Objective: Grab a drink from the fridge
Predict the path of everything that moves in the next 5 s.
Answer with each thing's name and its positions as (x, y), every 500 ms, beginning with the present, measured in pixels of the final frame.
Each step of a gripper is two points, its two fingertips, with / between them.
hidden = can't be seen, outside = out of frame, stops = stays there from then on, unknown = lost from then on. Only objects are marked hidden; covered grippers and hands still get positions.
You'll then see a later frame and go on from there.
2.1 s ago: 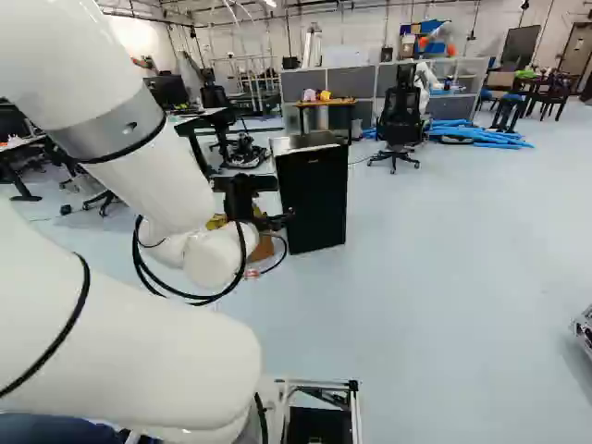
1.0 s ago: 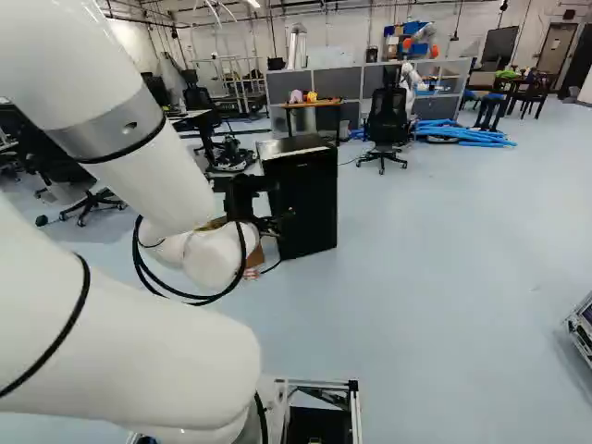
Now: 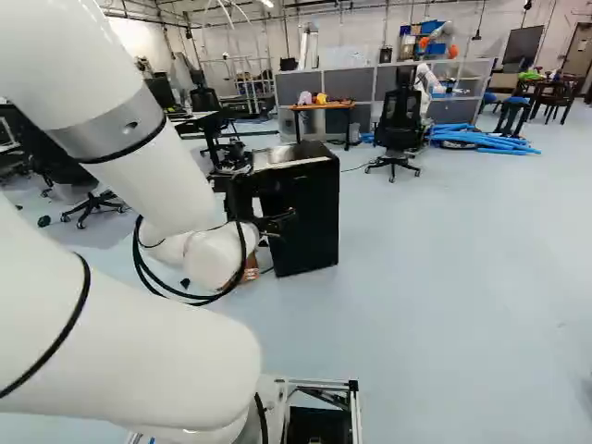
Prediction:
black mini fridge door: (302, 220) (306, 228) (310, 236) (314, 243) (317, 248) (317, 249) stops
black gripper with orange fingertips: (293, 212)/(248, 207) (293, 212)/(248, 207) (293, 212)/(248, 207) (293, 212)/(248, 207) (293, 212)/(248, 207) (293, 212)/(248, 207) (293, 212)/(248, 207) (293, 212)/(248, 207) (291, 210)/(246, 205) (287, 207)/(243, 201) (283, 206)/(240, 199)

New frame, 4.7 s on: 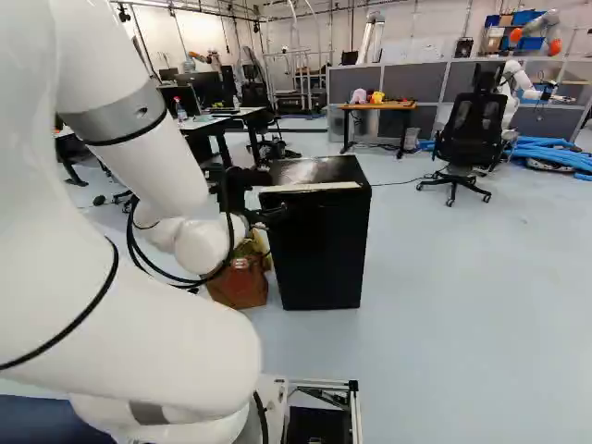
black gripper with orange fingertips: (285, 206)/(241, 200) (281, 206)/(239, 199) (278, 210)/(238, 202) (275, 213)/(237, 203) (272, 214)/(236, 204) (268, 214)/(235, 205) (269, 215)/(239, 205) (272, 215)/(245, 204) (274, 213)/(249, 202) (277, 212)/(252, 200) (280, 212)/(255, 198)

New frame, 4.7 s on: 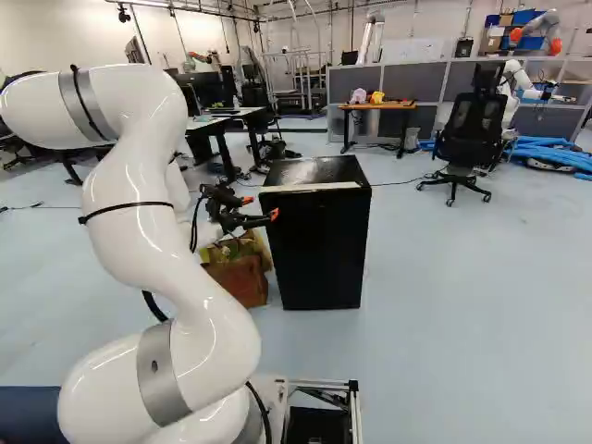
black mini fridge door: (318, 253) (318, 253) (318, 253) (318, 253) (318, 255) (318, 257) (319, 259) (320, 262) (321, 267) (323, 271) (327, 276)
black gripper with orange fingertips: (278, 212)/(253, 199) (281, 211)/(256, 198) (284, 211)/(259, 198) (287, 211)/(262, 197) (288, 214)/(263, 199) (288, 217)/(263, 202) (289, 220)/(263, 205) (292, 226)/(264, 210) (294, 233)/(266, 216) (298, 243)/(271, 223) (303, 254)/(279, 231)

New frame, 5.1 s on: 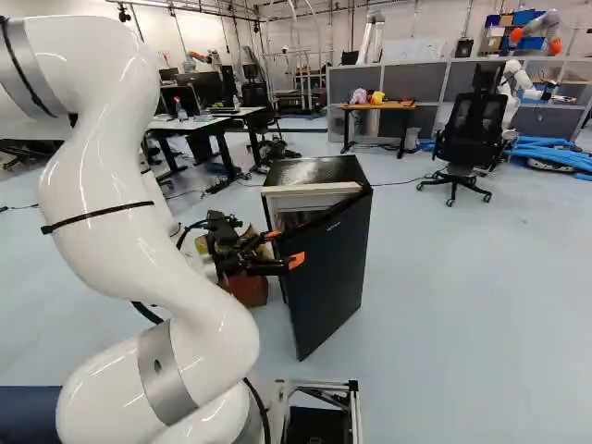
black mini fridge door: (328, 277) (333, 281) (338, 284) (342, 287) (345, 288) (353, 291) (362, 292) (371, 293) (378, 294) (384, 294) (391, 293)
black gripper with orange fingertips: (304, 256)/(280, 233) (311, 265)/(291, 239) (318, 273)/(302, 245) (327, 280)/(315, 246) (336, 286)/(329, 246) (344, 295)/(345, 253) (350, 303)/(362, 259) (356, 304)/(375, 260) (364, 295)/(387, 254) (371, 287)/(395, 249) (378, 281)/(403, 244)

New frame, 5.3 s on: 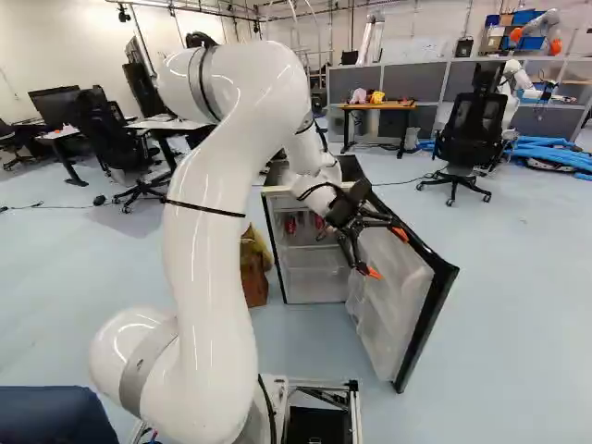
black gripper with orange fingertips: (381, 277)/(408, 241) (389, 272)/(417, 238) (390, 274)/(414, 237) (398, 266)/(407, 227) (399, 256)/(394, 218) (389, 243)/(372, 209) (373, 233)/(346, 206) (356, 220)/(320, 204) (340, 218)/(302, 208) (327, 217)/(286, 211) (320, 217)/(280, 215)

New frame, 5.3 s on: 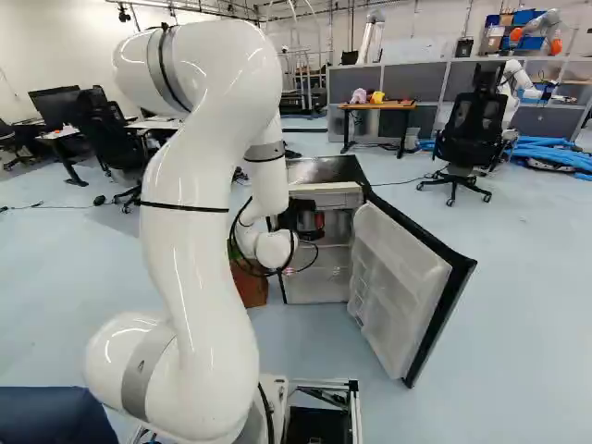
black gripper with orange fingertips: (319, 217)/(280, 216) (321, 220)/(284, 220) (320, 222)/(285, 222) (321, 224)/(286, 224) (322, 227)/(288, 227) (323, 228)/(290, 228) (324, 227)/(292, 227) (326, 225)/(295, 225) (328, 225)/(296, 225) stops

